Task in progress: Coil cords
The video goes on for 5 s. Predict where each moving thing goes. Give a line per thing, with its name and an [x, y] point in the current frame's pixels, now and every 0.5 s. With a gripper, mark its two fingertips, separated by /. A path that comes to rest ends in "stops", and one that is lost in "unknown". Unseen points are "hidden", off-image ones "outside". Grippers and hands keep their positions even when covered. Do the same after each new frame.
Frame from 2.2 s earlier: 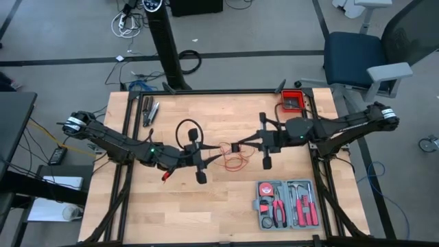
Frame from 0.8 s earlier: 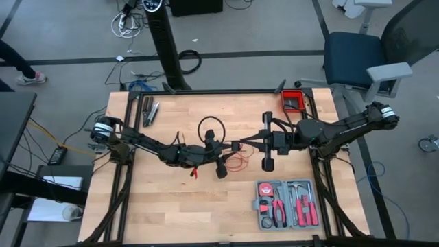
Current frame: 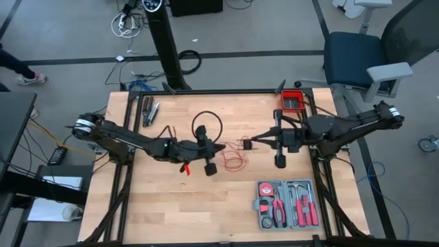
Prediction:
black wire spool: [247, 145] [282, 173] [282, 174] [267, 158] [257, 146] [244, 135] [230, 124] [228, 128] [241, 134] [250, 139] [246, 139]
robot's left gripper: [226, 147]/[226, 147] [225, 150]/[225, 150] [225, 154]/[225, 154] [225, 158]/[225, 158] [222, 153]/[222, 153] [222, 147]/[222, 147] [226, 149]/[226, 150] [226, 148]/[226, 148] [220, 136]/[220, 136] stops
robot's right gripper: [253, 139]/[253, 139] [287, 166]/[287, 166] [291, 171]/[291, 171] [270, 149]/[270, 149] [261, 142]/[261, 142] [250, 129]/[250, 129] [235, 122]/[235, 122] [234, 125]/[234, 125] [248, 130]/[248, 130] [255, 135]/[255, 135] [251, 135]/[251, 135]

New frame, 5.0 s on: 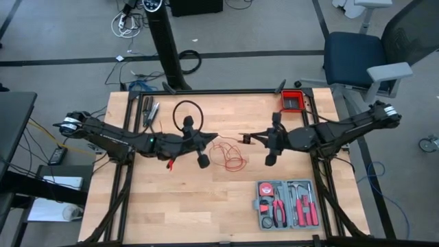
black wire spool: [246, 139] [237, 127] [229, 127] [222, 131] [215, 135] [215, 135] [217, 135] [217, 136] [220, 136] [226, 141] [230, 144]
robot's left gripper: [218, 135]/[218, 135] [220, 137]/[220, 137] [224, 145]/[224, 145] [225, 149]/[226, 149] [228, 149]/[228, 149] [227, 145]/[227, 145] [230, 149]/[230, 149] [231, 149]/[232, 149] [230, 146]/[230, 146] [223, 140]/[223, 140] [225, 141]/[225, 141]
robot's right gripper: [251, 135]/[251, 135] [242, 124]/[242, 124] [227, 121]/[227, 121] [221, 129]/[221, 129] [221, 132]/[221, 132] [221, 133]/[221, 133] [224, 133]/[224, 133] [223, 134]/[223, 134] [227, 133]/[227, 133] [233, 137]/[233, 137] [235, 140]/[235, 140]

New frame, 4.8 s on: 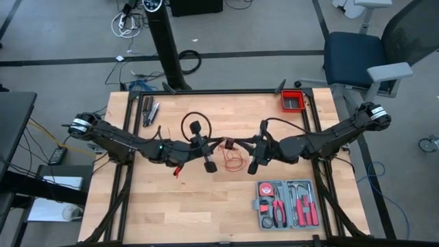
black wire spool: [229, 144] [230, 144] [232, 141] [232, 142] [232, 143] [232, 143] [233, 143] [238, 145] [243, 148] [244, 145] [240, 136]
robot's left gripper: [225, 139]/[225, 139] [223, 139]/[224, 142] [219, 136]/[221, 141] [231, 153]/[232, 158] [240, 157]/[240, 161] [242, 158]/[242, 163] [243, 157]/[243, 158] [241, 150]/[241, 151] [232, 139]/[232, 139] [223, 135]/[223, 135] [225, 137]/[225, 137]
robot's right gripper: [235, 140]/[235, 140] [236, 139]/[236, 139] [238, 137]/[238, 137] [239, 140]/[239, 140] [238, 139]/[238, 139] [238, 139]/[238, 139] [238, 139]/[238, 139] [238, 140]/[238, 140] [246, 141]/[246, 141] [251, 146]/[251, 146] [253, 137]/[253, 137]

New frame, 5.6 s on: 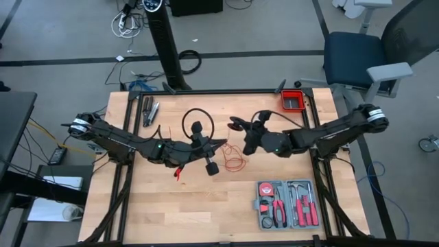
black wire spool: [236, 124] [219, 130] [218, 127] [229, 123] [239, 137] [241, 145] [243, 149] [242, 149] [241, 149] stops
robot's left gripper: [227, 141]/[227, 141] [226, 144]/[226, 144] [227, 147]/[228, 148] [227, 147]/[228, 149] [232, 147]/[233, 149] [233, 146]/[234, 149] [233, 146]/[234, 149] [234, 146]/[234, 149] [233, 143]/[233, 146] [235, 146]/[235, 147] [232, 144]/[232, 144]
robot's right gripper: [241, 121]/[241, 121] [223, 127]/[223, 127] [222, 125]/[222, 125] [238, 117]/[238, 117] [245, 138]/[245, 138] [248, 146]/[248, 146] [246, 143]/[246, 143] [246, 143]/[246, 143] [246, 144]/[246, 144] [246, 145]/[246, 145] [254, 129]/[255, 125]

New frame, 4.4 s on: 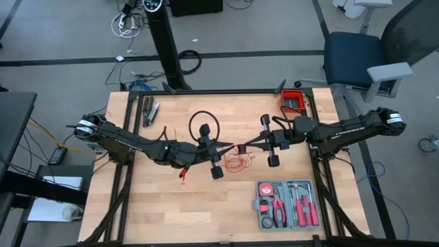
black wire spool: [241, 149] [240, 147] [234, 132] [233, 127] [233, 126] [234, 127] [235, 128] [237, 129] [238, 126] [238, 121] [240, 119]
robot's left gripper: [233, 143]/[234, 145] [233, 145]/[233, 145] [225, 129]/[225, 129] [225, 126]/[225, 126] [225, 125]/[225, 125] [225, 125]/[225, 125] [230, 131]/[230, 131] [229, 129]/[229, 129] [235, 122]/[235, 122] [230, 112]/[230, 112] [233, 115]/[233, 115]
robot's right gripper: [246, 145]/[246, 145] [249, 137]/[249, 133] [258, 125]/[259, 121] [246, 147]/[246, 144] [242, 153]/[242, 150] [241, 151]/[241, 148] [249, 127]/[250, 127] [249, 129]/[249, 129] [238, 140]/[238, 140] [236, 160]/[236, 160] [239, 162]/[239, 162]

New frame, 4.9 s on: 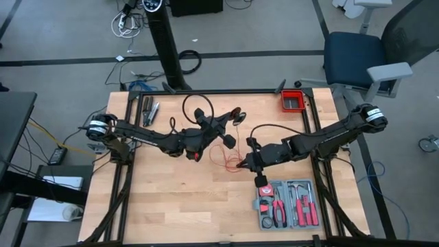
black wire spool: [237, 116] [243, 125] [241, 123] [242, 123] [244, 124] [244, 125] [245, 127] [246, 130] [247, 133] stops
robot's left gripper: [230, 113]/[230, 113] [238, 123]/[238, 123] [234, 118]/[234, 118] [236, 120]/[236, 120] [236, 120]/[236, 120] [237, 121]/[237, 121] [237, 120]/[237, 120] [241, 128]/[241, 128] stops
robot's right gripper: [237, 167]/[237, 167] [240, 163]/[240, 163] [255, 160]/[254, 154] [259, 148]/[259, 142] [255, 149]/[253, 146] [250, 144]/[249, 143] [240, 148]/[240, 148] [233, 146]/[233, 146] [236, 139]/[236, 139] [243, 130]/[243, 130] [241, 158]/[241, 158]

